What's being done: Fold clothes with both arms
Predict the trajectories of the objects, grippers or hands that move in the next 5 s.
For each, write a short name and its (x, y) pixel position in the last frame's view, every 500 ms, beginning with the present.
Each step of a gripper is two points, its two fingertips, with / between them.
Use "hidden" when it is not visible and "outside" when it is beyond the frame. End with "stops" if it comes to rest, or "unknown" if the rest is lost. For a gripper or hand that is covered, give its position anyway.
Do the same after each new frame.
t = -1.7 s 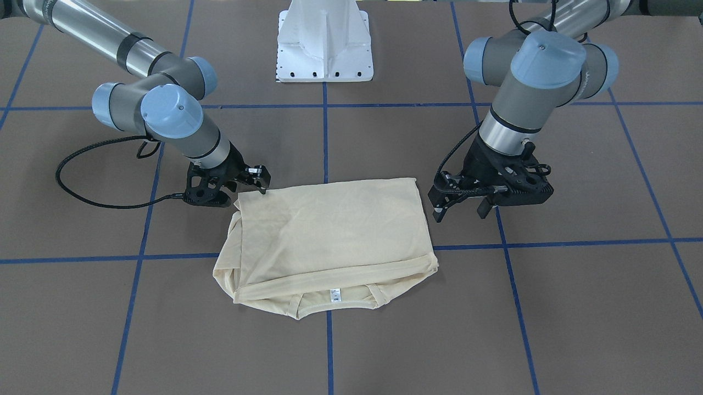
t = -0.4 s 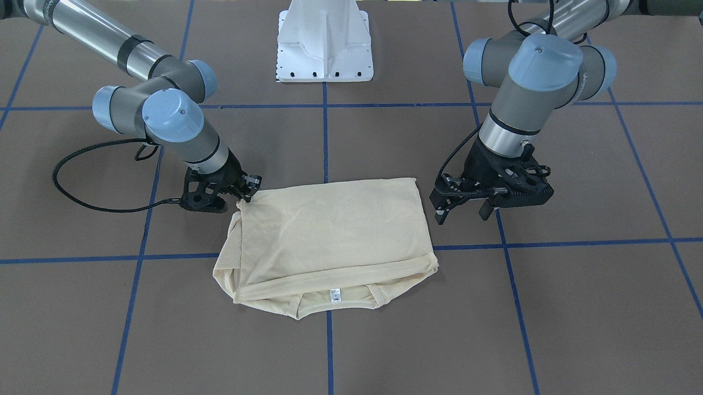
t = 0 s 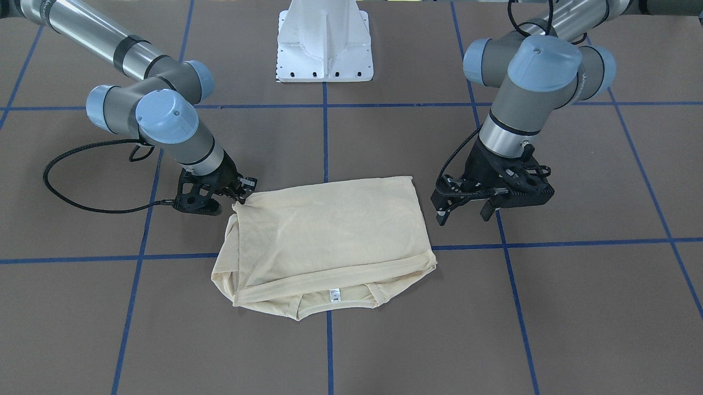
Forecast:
cream folded T-shirt: (325, 245) (295, 221) (265, 198) (256, 171) (251, 150) (248, 139) stops
robot's left gripper: (481, 220)/(440, 223) (481, 219)/(440, 223) (481, 219)/(440, 222) (483, 219)/(442, 223) (483, 219)/(442, 222) (450, 185)/(410, 185) (381, 124)/(348, 127) (360, 124)/(329, 129) (355, 137)/(324, 142) (350, 140)/(322, 144) (346, 141)/(323, 145)
robot's right gripper: (243, 201)/(241, 200) (220, 181)/(219, 181) (202, 130)/(201, 130) (215, 76)/(213, 76) (223, 58)/(219, 57) (228, 88)/(203, 81) (228, 124)/(191, 118) (231, 138)/(191, 134) stops

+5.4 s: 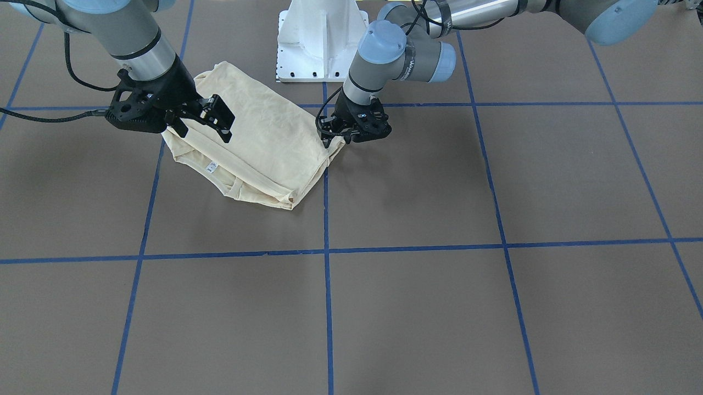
cream folded T-shirt: (248, 139) (248, 139) (248, 139) (264, 150) (286, 165) (298, 180) (306, 194) (313, 209) (316, 214) stops
robot's left gripper: (344, 142)/(325, 146) (340, 144)/(329, 146) (334, 143)/(333, 144) (346, 163)/(345, 163) (367, 193)/(366, 194) (376, 231)/(375, 231) (373, 264)/(372, 264) (366, 284)/(365, 284) (380, 294)/(366, 295) (420, 281)/(381, 283) (464, 251)/(425, 253)
robot's right gripper: (228, 140)/(188, 135) (226, 140)/(186, 136) (225, 141)/(185, 136) (221, 142)/(180, 138) (218, 144)/(177, 140) (216, 146)/(176, 141) (215, 146)/(175, 142) (215, 146)/(175, 142) (216, 146)/(175, 142) (232, 139)/(189, 143) (265, 139)/(225, 145)

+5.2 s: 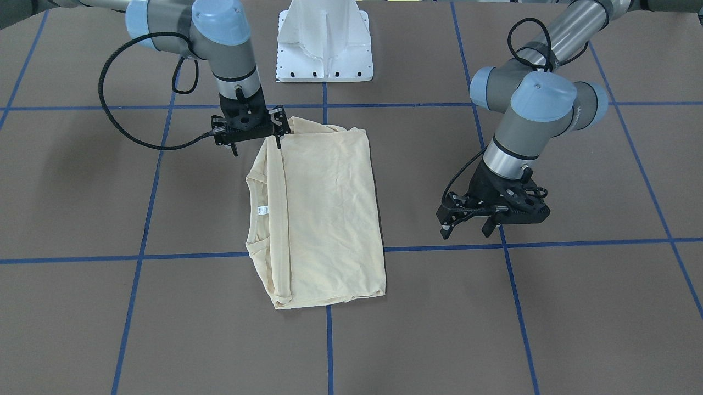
robot's right gripper: (277, 147)/(238, 154) (285, 154)/(248, 162) (286, 151)/(251, 159) (280, 149)/(246, 156) (272, 153)/(236, 158) (255, 156)/(219, 161) (247, 153)/(210, 158) (261, 154)/(224, 161) (278, 166)/(242, 174) (273, 167)/(238, 175) (262, 172)/(226, 180)

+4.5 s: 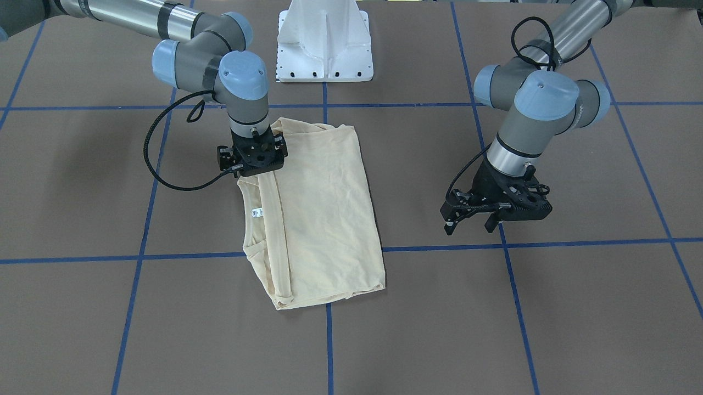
robot's right gripper: (272, 167)/(237, 175) (261, 173)/(224, 181) (233, 180)/(195, 189) (240, 182)/(200, 193) (267, 199)/(230, 213) (271, 209)/(246, 219) (278, 209)/(255, 219) (275, 213)/(264, 218) (269, 214)/(269, 214) (260, 215)/(259, 216) (249, 218)/(248, 218)

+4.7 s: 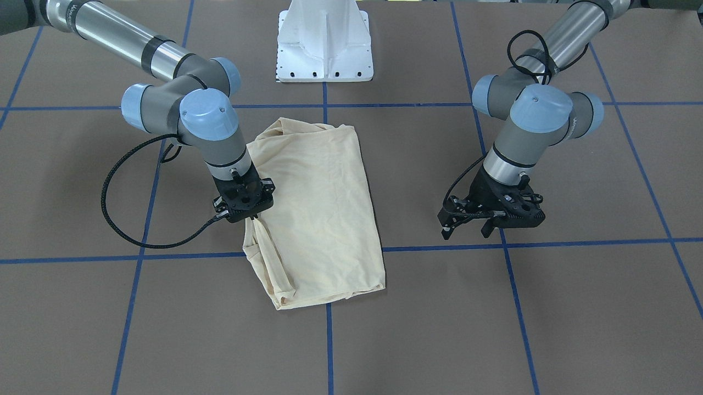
robot's right gripper: (254, 217)/(254, 217) (250, 216)/(242, 219) (261, 214)/(228, 227) (272, 228)/(233, 243) (282, 245)/(242, 258) (281, 254)/(241, 267) (272, 260)/(232, 273) (251, 272)/(209, 285) (215, 285)/(169, 301) (255, 283)/(211, 300) (287, 277)/(245, 293)

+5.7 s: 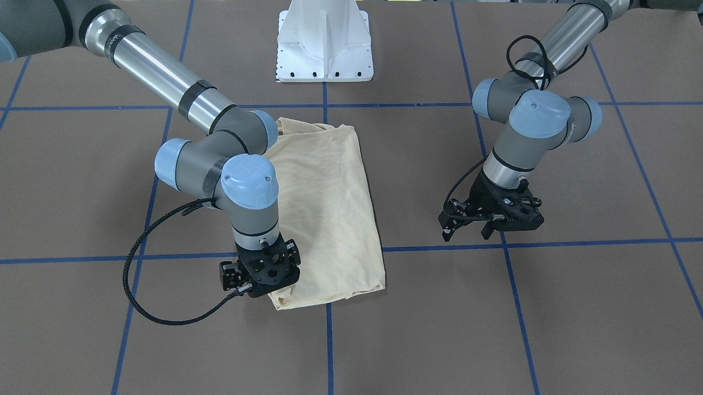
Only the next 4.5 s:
robot's left gripper: (482, 238)/(445, 239) (482, 238)/(446, 240) (481, 238)/(444, 240) (478, 239)/(442, 240) (477, 239)/(440, 240) (477, 239)/(441, 240) (476, 238)/(440, 239) (474, 237)/(438, 238) (471, 236)/(435, 237) (433, 200)/(399, 200)
robot's right gripper: (284, 277)/(243, 292) (280, 281)/(239, 295) (275, 287)/(234, 301) (251, 299)/(207, 313) (253, 293)/(208, 310) (278, 252)/(238, 267) (273, 243)/(235, 257) (252, 248)/(212, 261) (242, 248)/(200, 261) (244, 212)/(203, 222)

